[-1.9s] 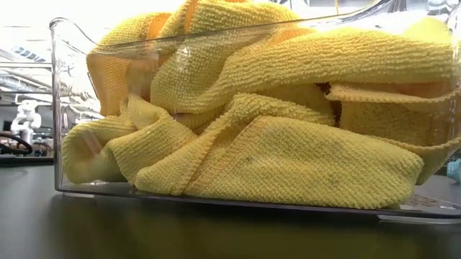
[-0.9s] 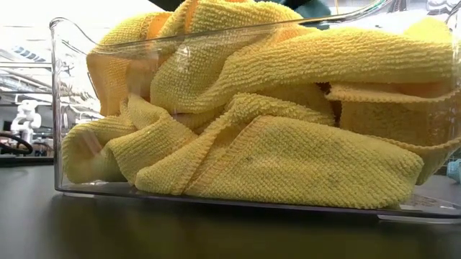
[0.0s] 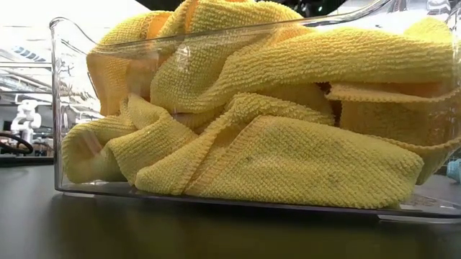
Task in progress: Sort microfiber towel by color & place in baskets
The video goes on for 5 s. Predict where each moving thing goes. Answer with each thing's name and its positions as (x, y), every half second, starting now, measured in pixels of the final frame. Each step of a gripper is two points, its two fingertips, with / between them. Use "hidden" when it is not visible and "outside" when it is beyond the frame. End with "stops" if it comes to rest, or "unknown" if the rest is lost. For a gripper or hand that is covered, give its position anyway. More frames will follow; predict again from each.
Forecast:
robot's left gripper: (211, 36)/(203, 34) (207, 32)/(199, 29) (207, 33)/(200, 29) (207, 33)/(200, 29) (207, 33)/(200, 29) (207, 33)/(199, 30) (206, 34)/(199, 30) (206, 34)/(199, 30) (212, 30)/(207, 26) (236, 5)/outside (264, 4)/outside
robot's right gripper: (243, 76)/(243, 76) (231, 116)/(231, 116) (230, 141)/(230, 141) (231, 154)/(231, 154) (232, 145)/(233, 146) (243, 105)/(244, 108) (263, 64)/(261, 69) (328, 39)/(317, 51) outside/(404, 13) outside outside

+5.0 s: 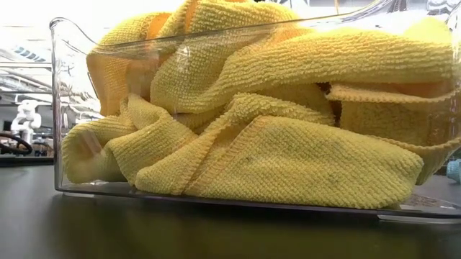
yellow microfiber towel: hidden hidden hidden hidden hidden (428, 42) (389, 18) (341, 11) (305, 10) (290, 16) (349, 24)
robot's left gripper: (264, 4)/outside outside (298, 19)/(303, 9) (297, 20)/(303, 10) outside outside (306, 2)/outside outside (194, 6)/outside (193, 8)/outside (189, 10)/outside

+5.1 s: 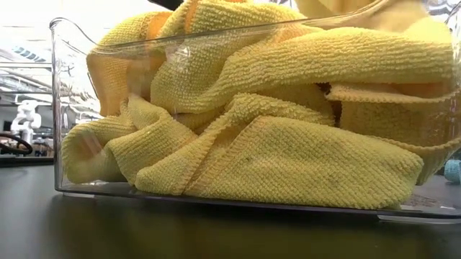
yellow microfiber towel: (364, 25) (421, 94) (428, 126) (434, 159) (436, 165) (414, 96) (380, 31) (307, 16) (256, 19) (240, 26) (223, 33)
robot's left gripper: (190, 11)/outside (194, 6)/outside (196, 3)/outside (200, 2)/outside (202, 3)/outside (206, 9)/outside (208, 16)/(197, 1) (209, 15)/(198, 1) (202, 24)/(190, 11) (192, 24)/(175, 11) (185, 9)/outside
robot's right gripper: outside (411, 11)/(411, 11) outside outside/(441, 88) outside/(446, 117) (426, 45)/(426, 45) outside outside outside outside (226, 66)/(226, 66)

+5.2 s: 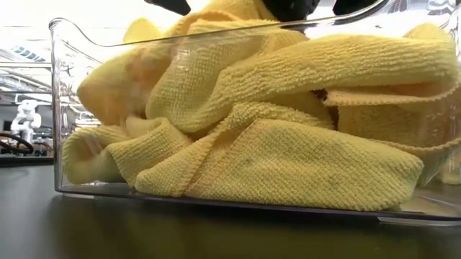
clear plastic bin of yellow towels: (261, 120) (292, 115) (307, 112) (321, 113) (314, 106) (299, 107) (288, 107) stops
yellow microfiber towel: (216, 36) (210, 40) (227, 43) (241, 47) (227, 43) (207, 37) (182, 25) (174, 16) (174, 17) (164, 22) (162, 23)
robot's left gripper: (189, 10)/outside (229, 50)/(212, 34) (253, 104)/(240, 98) (253, 134)/(242, 138) (228, 151)/(215, 155) (224, 127)/(214, 112) (233, 55)/(219, 12) (231, 33)/outside (230, 7)/outside (217, 14)/outside (211, 27)/(196, 6)
robot's right gripper: (226, 100)/(226, 100) (253, 63)/(242, 69) outside outside/(455, 6) outside outside outside/(457, 166) (450, 178)/(449, 177) (394, 65)/(394, 65) outside outside

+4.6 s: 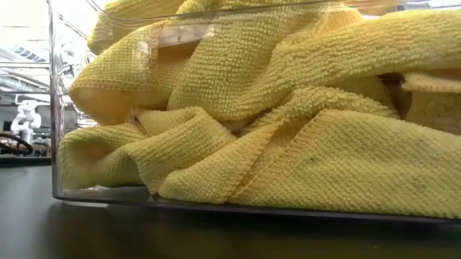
clear plastic bin of yellow towels: (288, 107) (288, 107) (282, 108) (270, 110) (265, 111) stops
yellow microfiber towel: (162, 23) (162, 23) (166, 21) (172, 16) (171, 17) (162, 23) stops
robot's left gripper: (214, 21)/outside (211, 28)/(196, 8) (210, 25)/(196, 4) outside outside outside outside outside outside outside (235, 7)/outside
robot's right gripper: outside outside (352, 14)/(351, 14) (349, 133)/(349, 133) (388, 103)/(349, 115) outside outside outside outside outside outside

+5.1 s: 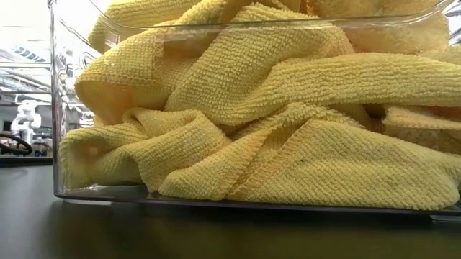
robot's left gripper: (229, 15)/(226, 8) (213, 32)/(212, 36) (208, 44)/(204, 45) (213, 51)/(211, 44) (214, 40)/(211, 29) (214, 40)/(210, 30) (202, 27)/(199, 22) (160, 9)/(160, 8) (132, 43)/(133, 40) (123, 54)/(122, 49) (116, 73)/(115, 66)
robot's right gripper: outside (356, 39)/(356, 39) (294, 14)/(294, 14) (256, 46)/(256, 46) (246, 120)/(246, 120) (247, 135)/(247, 135) (251, 94)/(253, 96) (294, 25)/(291, 33) outside/(341, 11) (370, 30)/(358, 43) (375, 45)/(361, 59)

